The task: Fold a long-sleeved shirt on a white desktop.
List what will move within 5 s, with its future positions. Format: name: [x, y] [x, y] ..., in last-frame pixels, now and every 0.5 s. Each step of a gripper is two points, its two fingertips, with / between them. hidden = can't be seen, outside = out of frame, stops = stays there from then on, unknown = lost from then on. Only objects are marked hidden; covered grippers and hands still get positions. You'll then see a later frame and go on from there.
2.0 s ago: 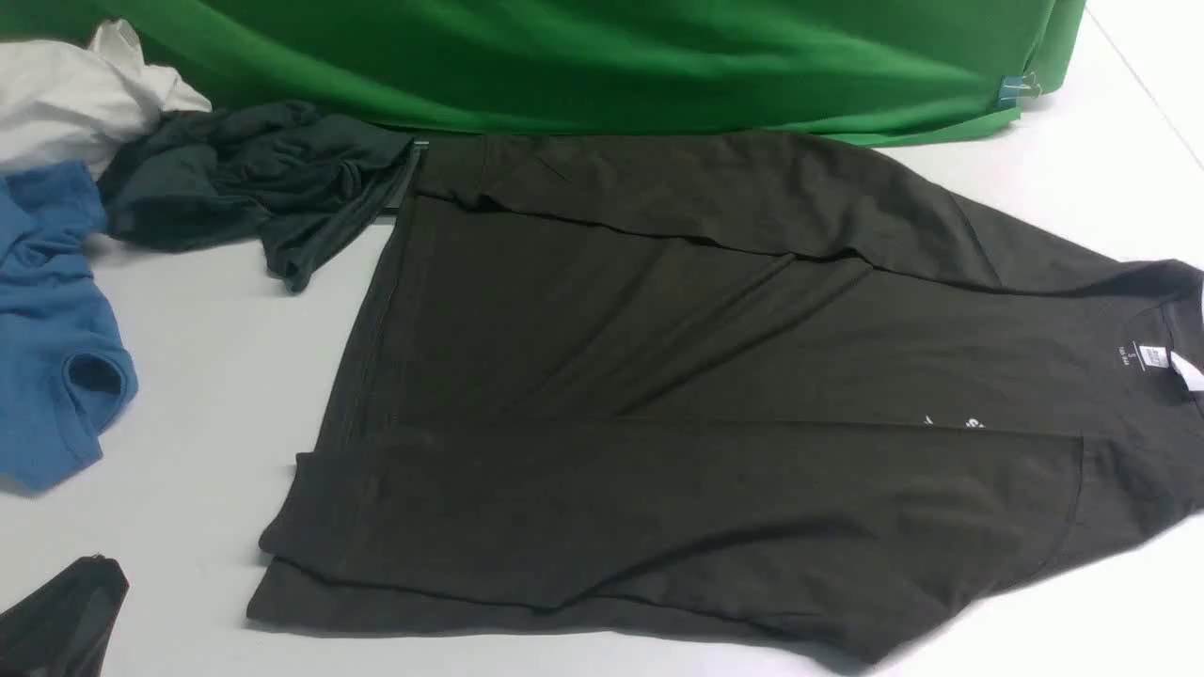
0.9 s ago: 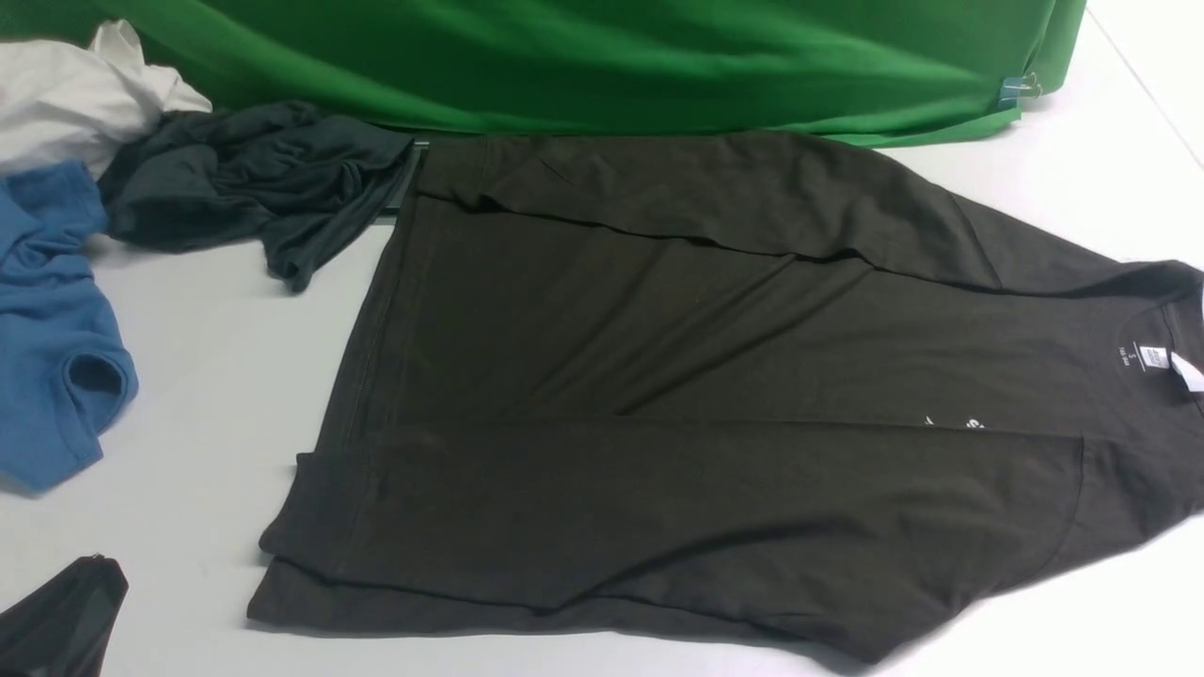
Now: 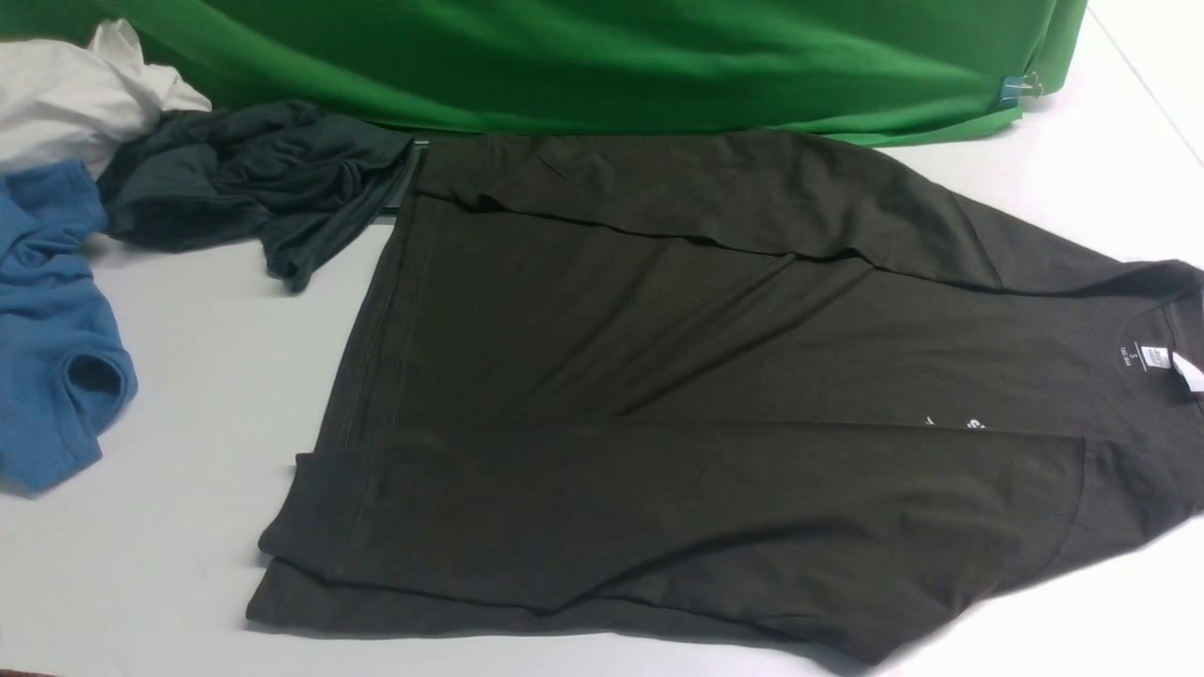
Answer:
robot's left gripper: outside outside [246, 369]/[253, 369] [291, 333]/[297, 333] [331, 406]/[347, 420] [356, 441]/[386, 493] [381, 445]/[385, 451] [398, 259]/[402, 266] [409, 298]/[421, 310] [346, 162]/[433, 165] [457, 217]/[522, 179]
robot's right gripper: outside outside outside [1062, 383]/[1102, 369] [1054, 420]/[1093, 405] [1054, 419]/[1093, 404] [1054, 419]/[1093, 404] [1054, 419]/[1093, 404] [1053, 410]/[1091, 395] [1027, 407]/[1065, 400] [951, 308]/[988, 302]

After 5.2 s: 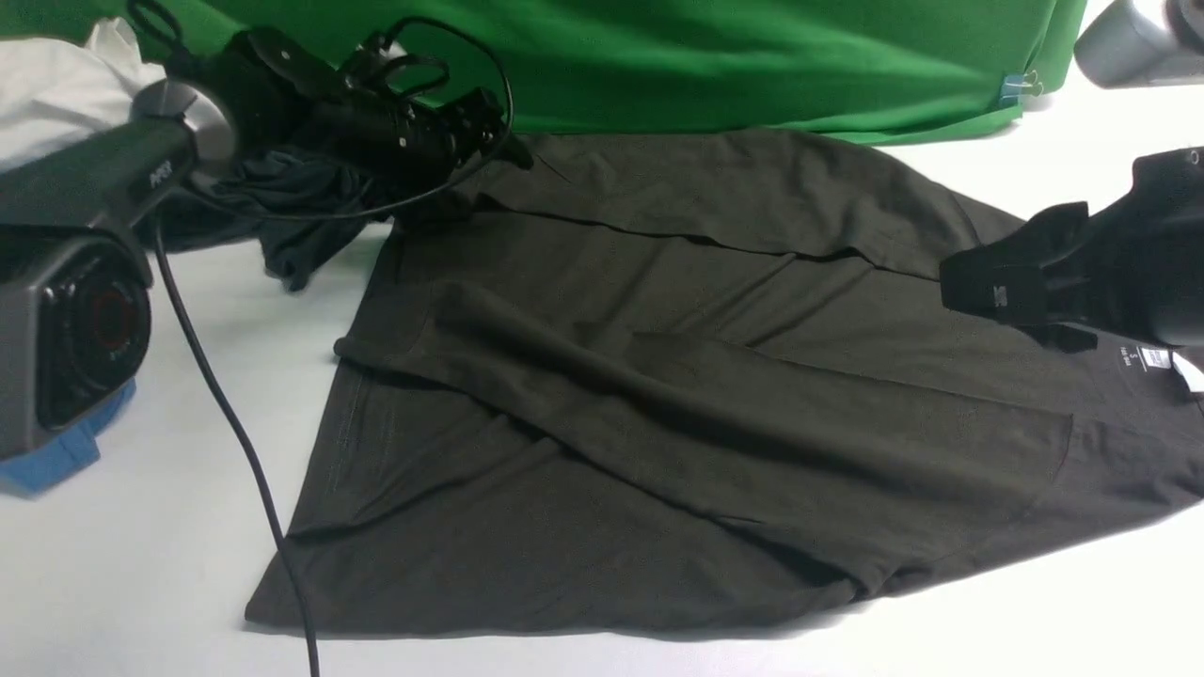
robot's left gripper: [472, 206]/[528, 160] [490, 203]/[527, 163] [489, 177]/[505, 159] [461, 135]/[484, 129] [479, 171]/[522, 168] [498, 174]/[505, 174] [467, 182]/[478, 182] [407, 170]/[455, 166] [414, 183]/[440, 178] [439, 180]/[455, 177] [433, 165]/[437, 164]

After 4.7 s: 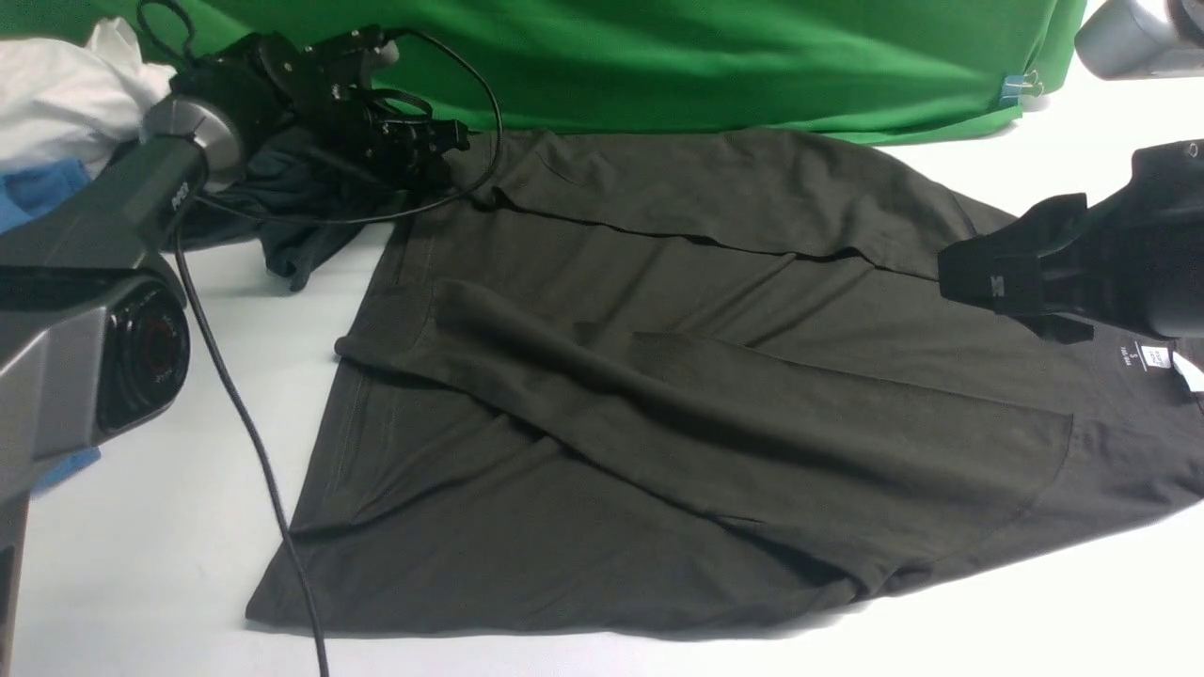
robot's left gripper: [442, 178]/[446, 177] [430, 127]/[434, 126] [409, 116]/[413, 115] [419, 158]/[446, 152] [408, 186]/[454, 175] [423, 175]/[466, 160] [437, 171]/[452, 167] [430, 148]/[438, 147] [421, 151]/[449, 145] [433, 151]/[436, 150] [414, 114]/[418, 114]
robot's right gripper: [946, 272]/[984, 266] [946, 272]/[983, 266] [946, 272]/[983, 266] [946, 273]/[983, 267] [946, 273]/[983, 267] [946, 272]/[983, 266] [939, 279]/[976, 274] [937, 281]/[975, 276] [937, 281]/[974, 276] [938, 294]/[975, 289] [939, 303]/[976, 298]

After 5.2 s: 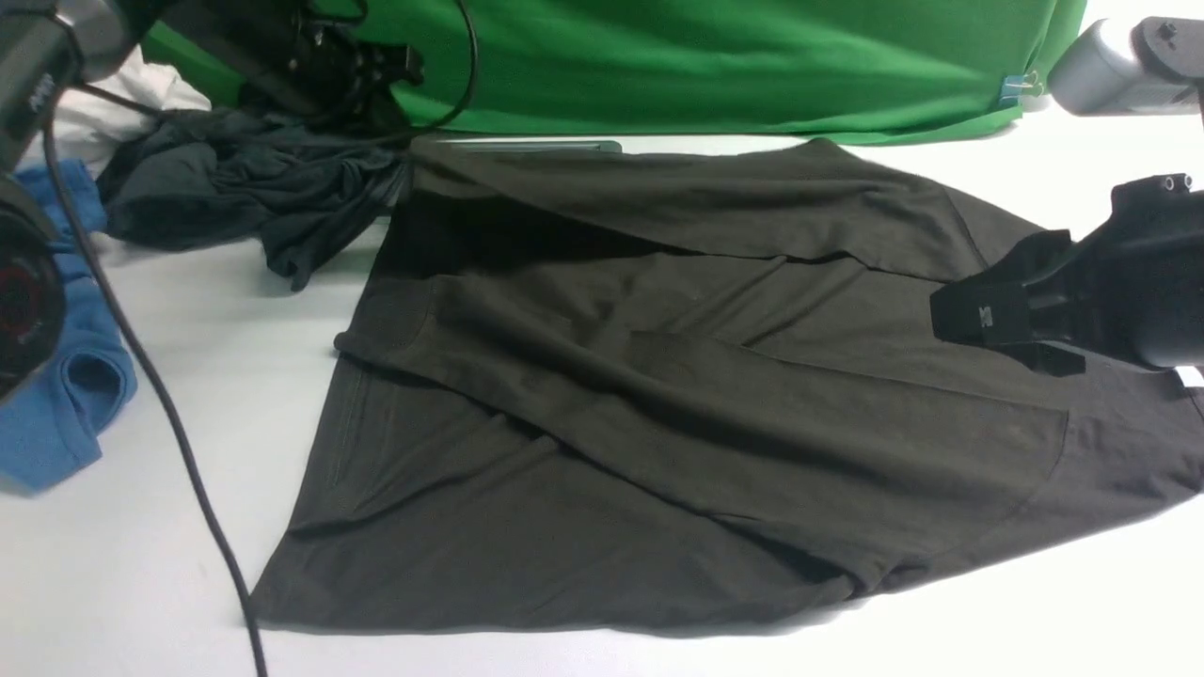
dark gray long-sleeved shirt: [717, 393] [717, 397] [717, 397] [717, 397] [717, 397] [718, 397] [719, 396] [720, 393] [736, 428] [753, 373] [768, 340]
robot's left gripper: [399, 136]/[404, 136] [351, 165]/[356, 165] [345, 264]/[353, 263] [248, 389]/[332, 389] [235, 624]/[339, 603] [340, 576]/[348, 574] [346, 581]/[352, 580] [318, 584]/[324, 583] [252, 575]/[259, 574] [249, 360]/[255, 359] [358, 150]/[364, 150]
robot's right gripper: [940, 314]/[976, 308] [941, 324]/[977, 318] [945, 335]/[982, 326] [950, 333]/[1006, 315] [942, 289]/[1008, 269] [891, 557]/[926, 502] [858, 634]/[875, 565] [888, 607]/[891, 599] [943, 635]/[947, 627] [945, 381]/[949, 375] [880, 227]/[883, 223]

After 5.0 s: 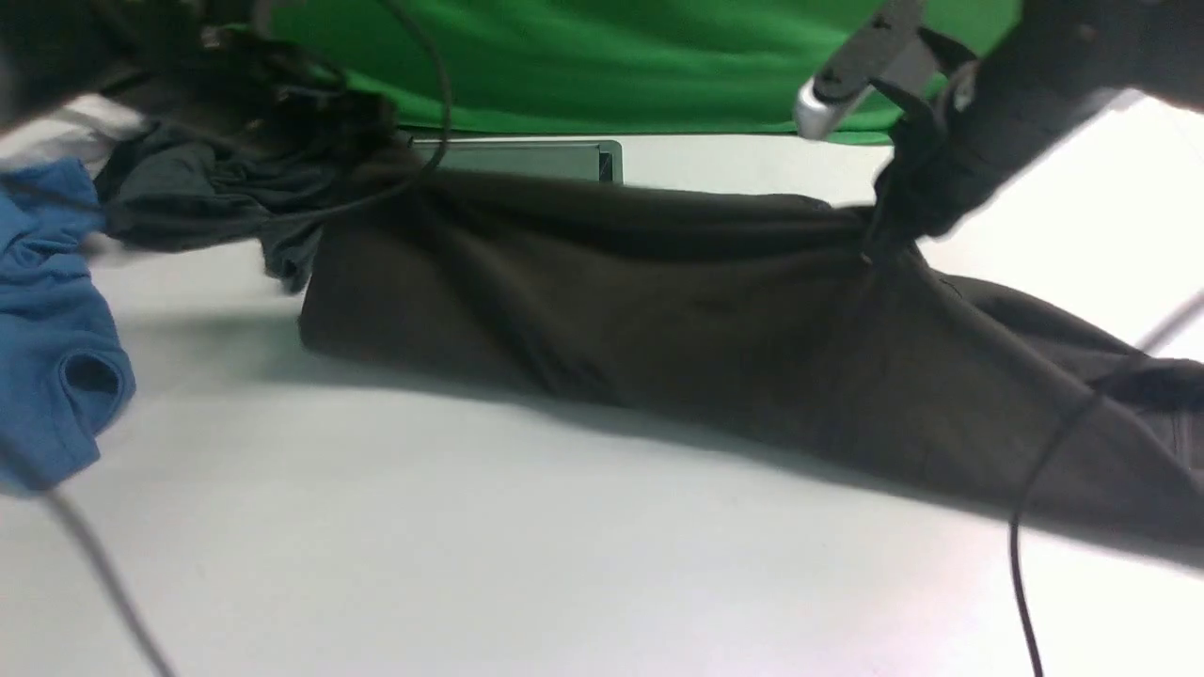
dark gray long-sleeved shirt: [768, 340] [745, 304] [744, 305] [743, 303] [743, 303] [743, 305] [652, 366] [659, 362] [789, 349] [917, 387] [929, 388]
robot's left gripper: [358, 150]/[364, 150] [412, 171]/[444, 172] [264, 51]/[361, 47] [291, 296]/[371, 257] [355, 302]/[411, 247] [363, 321]/[377, 310] [235, 449]/[254, 439] [215, 291]/[236, 284] [788, 120]/[811, 122] [1070, 381]/[1113, 400] [773, 245]/[874, 279]
robot's right gripper: [880, 227]/[883, 223] [812, 225]/[843, 200] [924, 83]/[1008, 57] [1002, 280]/[1015, 280] [999, 304]/[1005, 304] [1003, 333]/[1018, 331] [1026, 302]/[1056, 298] [1107, 271]/[1110, 270] [1159, 235]/[1162, 234] [1163, 262]/[1166, 261] [1152, 229]/[1161, 227]

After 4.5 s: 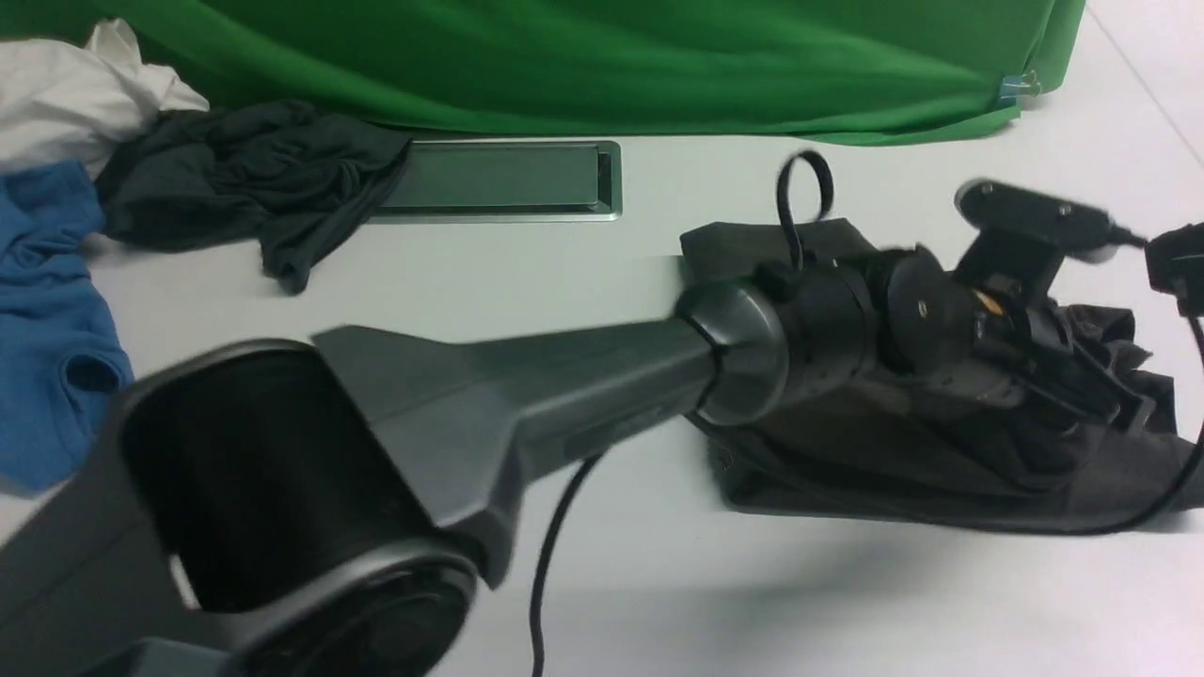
dark gray long-sleeved shirt: [926, 389] [929, 388] [932, 386] [903, 386] [790, 390] [700, 393] [701, 390] [707, 380] [707, 391] stops
robot's left gripper: [1069, 374]/[1117, 395] [755, 246]/[855, 278] [710, 410]/[792, 395] [673, 386]/[678, 385] [501, 438]/[506, 437] [485, 444]/[490, 444] [483, 443]/[489, 444] [481, 443]/[486, 443] [476, 442]/[487, 443] [398, 276]/[484, 287] [328, 120]/[398, 139]
robot's right gripper: [1163, 262]/[1166, 261] [1154, 233]/[1164, 231] [1110, 217]/[1179, 207] [1034, 215]/[1099, 206] [936, 260]/[992, 252] [820, 261]/[860, 264] [780, 311]/[798, 316] [857, 215]/[859, 216] [865, 226]/[889, 225] outside outside

